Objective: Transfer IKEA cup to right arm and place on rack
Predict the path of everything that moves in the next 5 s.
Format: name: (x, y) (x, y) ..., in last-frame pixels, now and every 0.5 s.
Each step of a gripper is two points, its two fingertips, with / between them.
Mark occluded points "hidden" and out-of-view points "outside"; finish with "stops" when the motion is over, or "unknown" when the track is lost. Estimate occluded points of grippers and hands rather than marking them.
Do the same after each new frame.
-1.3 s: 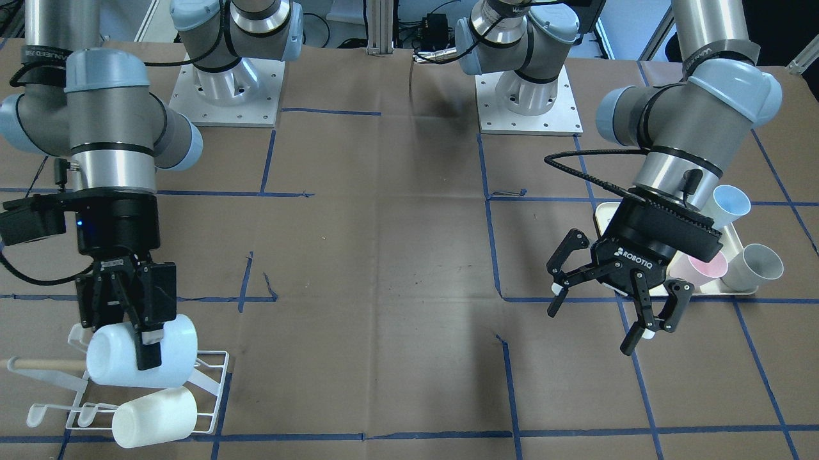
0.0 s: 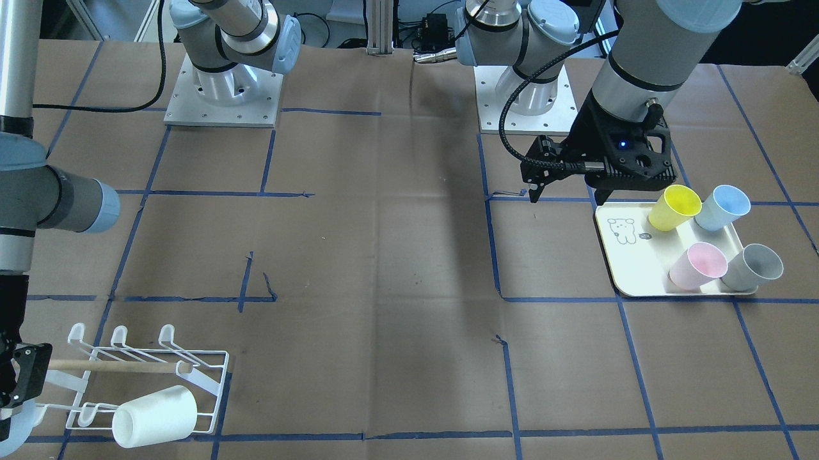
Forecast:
pale blue cup: (0, 431) (16, 426) (32, 421) (48, 416) (53, 416) (58, 416) stops
robot's right gripper: outside (7, 441)/outside (26, 430)/outside (31, 428)/outside (40, 422)/outside (25, 411)/outside (52, 372)/outside (94, 311)/(25, 312) (141, 240)/(78, 240) (210, 183)/(145, 178) (248, 165)/(183, 161)

